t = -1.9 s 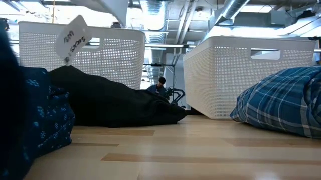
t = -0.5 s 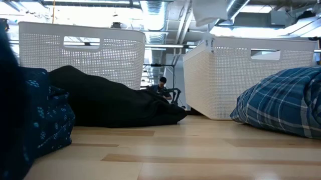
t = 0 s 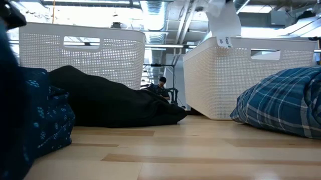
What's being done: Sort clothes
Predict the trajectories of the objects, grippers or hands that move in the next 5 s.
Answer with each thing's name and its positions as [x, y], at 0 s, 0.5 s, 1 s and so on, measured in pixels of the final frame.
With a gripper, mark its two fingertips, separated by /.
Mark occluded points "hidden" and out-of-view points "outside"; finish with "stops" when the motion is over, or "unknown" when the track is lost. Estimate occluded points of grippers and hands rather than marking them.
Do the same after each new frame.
white sock with label: [224, 21] [232, 23] [237, 28] [245, 46] hidden hidden hidden hidden hidden hidden hidden
white sock with label: hidden hidden hidden [28, 65] [33, 45] [40, 28] [93, 9] [128, 8] [138, 7] [145, 6] [149, 6]
robot's left gripper: outside outside outside outside [17, 16]/[17, 16] outside outside outside outside outside outside
robot's right gripper: [222, 2]/[222, 2] [231, 16]/[231, 16] [236, 26]/[236, 26] [242, 35]/[243, 35] [244, 49]/[245, 48] [236, 30]/[240, 32] outside outside outside outside outside

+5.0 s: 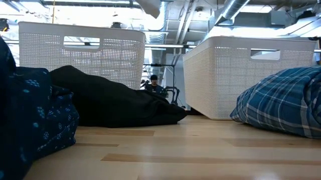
white sock with label: [149, 6] hidden [196, 3] [219, 11] [232, 22] [241, 31] [249, 45] hidden hidden hidden hidden
robot's left gripper: outside outside outside outside outside [12, 27]/outside outside [1, 25]/outside [16, 23]/outside [28, 17]/outside [27, 17]/outside
robot's right gripper: outside outside outside outside [233, 17]/[233, 17] [243, 28]/[243, 28] [243, 40]/[243, 40] [241, 58]/[242, 58] [236, 61]/[239, 60] [229, 43]/[235, 43] [235, 7]/[233, 14]

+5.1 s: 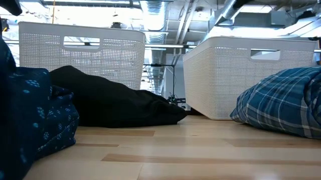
blue plaid garment: [284, 103] [284, 103] [284, 103] [283, 104] [280, 106] [277, 106] [257, 85] [173, 30] [170, 10] [169, 3] [168, 1]
robot's left gripper: [27, 17]/outside [33, 20]/[9, 8] [43, 23]/[23, 13] [52, 26]/[36, 18] [54, 26]/[38, 17] [58, 27]/[44, 19] [78, 4]/outside outside outside outside outside
robot's right gripper: outside/[236, 7] outside/[273, 1] outside/[304, 49] outside/[303, 61] outside/[288, 103] [302, 118]/[299, 117] [265, 65]/[265, 65] outside outside outside outside

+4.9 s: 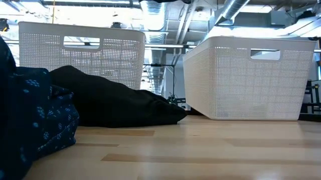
blue plaid garment: [168, 1] hidden hidden hidden [93, 26] [95, 53] [100, 78] [101, 87] stops
robot's left gripper: outside outside outside outside [95, 7]/[95, 7] [102, 48]/[102, 48] [104, 70]/[104, 69] [106, 56]/[106, 55] [102, 43]/[102, 40] outside outside

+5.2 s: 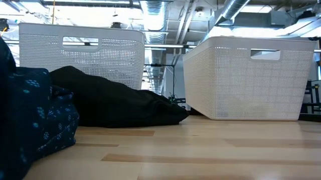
black garment: [112, 102] [112, 102] [112, 102] [112, 102] [112, 103] [111, 104] [110, 103] [114, 88] [153, 25] [170, 17] [170, 17]
robot's right gripper: outside outside [151, 7]/[144, 21] [110, 62]/[116, 61] [107, 111]/[115, 106] [105, 120]/[111, 116] [107, 121]/[108, 120] [106, 63]/[107, 63] outside outside outside

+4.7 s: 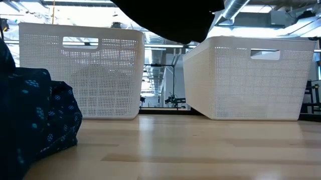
black garment: [171, 17] [170, 17] [170, 14] [171, 11] [172, 8] [136, 8] [114, 20] [100, 41] [97, 56] [96, 60] [96, 61]
robot's left gripper: outside outside outside outside outside outside outside/[117, 2] [104, 48]/[105, 49] [108, 60]/[110, 62] [113, 54]/[116, 53] [117, 25]/[119, 20]

